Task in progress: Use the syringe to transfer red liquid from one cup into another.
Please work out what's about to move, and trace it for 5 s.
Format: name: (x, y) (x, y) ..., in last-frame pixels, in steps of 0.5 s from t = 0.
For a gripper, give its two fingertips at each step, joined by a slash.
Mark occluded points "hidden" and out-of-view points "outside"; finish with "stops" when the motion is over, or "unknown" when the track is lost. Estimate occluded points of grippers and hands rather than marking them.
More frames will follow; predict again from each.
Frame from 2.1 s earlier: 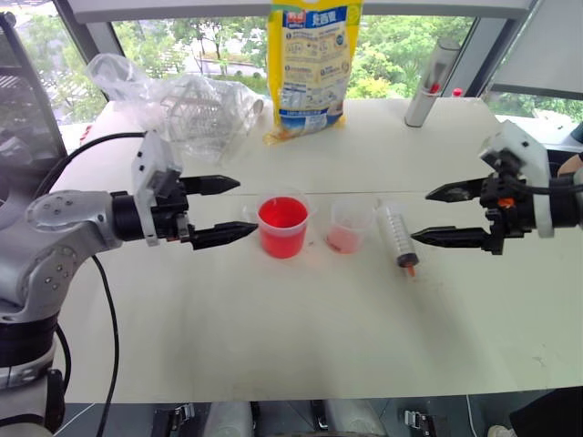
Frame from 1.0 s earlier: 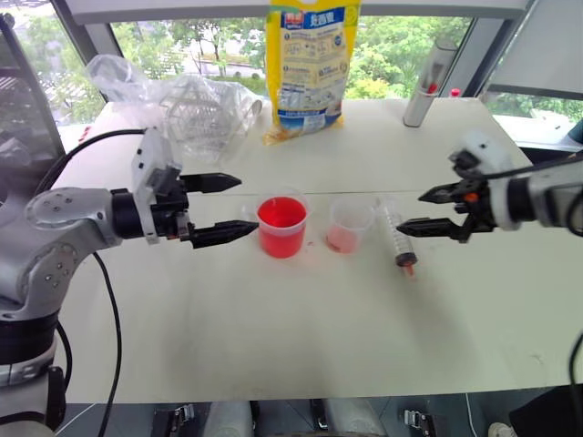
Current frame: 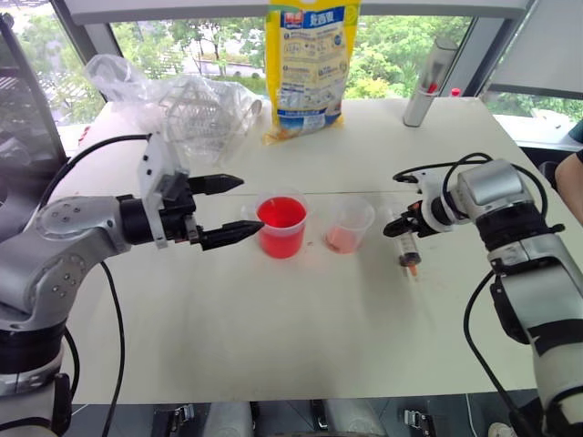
clear plastic syringe: (402, 234) (424, 185) (358, 107) (300, 112) (287, 157) (280, 177) (277, 179) (277, 175) (278, 170) stops
left gripper: (265, 224)/(245, 181) (264, 202)/(244, 161) (259, 167)/(238, 125) (264, 152)/(243, 110) (277, 149)/(255, 109) (286, 143)/(269, 113) (287, 137)/(279, 126) (288, 130)/(282, 123) (290, 120)/(284, 113) (290, 115)/(284, 108) (290, 114)/(284, 107)
right gripper: (383, 233)/(393, 225) (404, 185)/(414, 179) (335, 114)/(363, 102) (277, 122)/(310, 106) (269, 166)/(296, 150) (263, 185)/(289, 169) stops

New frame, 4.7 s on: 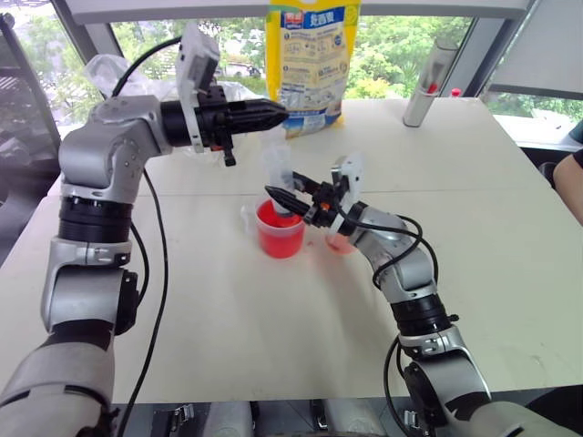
clear plastic syringe: (279, 168) (278, 168) (271, 158) (301, 121) (360, 104) (367, 139) (367, 143) (365, 147) (364, 151) (363, 155) (362, 159)
left gripper: (290, 115)/(284, 107) (290, 114)/(284, 106) (279, 96)/(260, 69) (271, 83)/(243, 49) (294, 86)/(268, 55) (363, 87)/(339, 54) (383, 84)/(369, 68) (380, 89)/(371, 83) (379, 98)/(371, 91) (376, 108)/(369, 100) (374, 118)/(367, 109)
right gripper: (264, 187)/(290, 171) (264, 186)/(290, 170) (257, 178)/(283, 162) (282, 142)/(313, 126) (335, 121)/(371, 109) (345, 154)/(377, 144) (344, 159)/(375, 149) (342, 162)/(373, 151) stops

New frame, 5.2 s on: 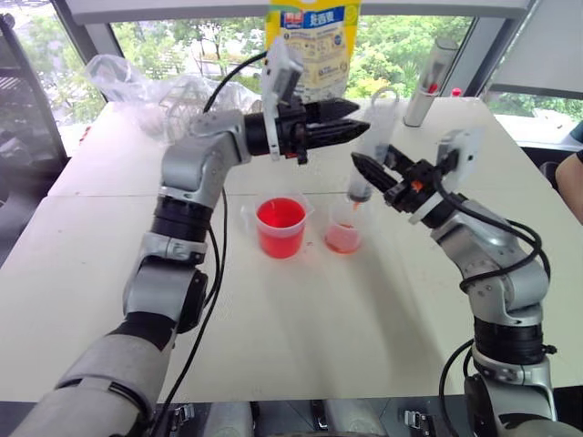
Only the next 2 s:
clear plastic syringe: (373, 148) (370, 139) (423, 132) (414, 198) (409, 238)
left gripper: (371, 126)/(361, 106) (292, 113)/(271, 86) (276, 172)/(255, 144) (278, 185)/(257, 155) (281, 194)/(260, 164)
right gripper: (351, 153)/(383, 144) (346, 145)/(381, 135) (403, 137)/(417, 133) (390, 197)/(404, 191) (388, 230)/(402, 224)

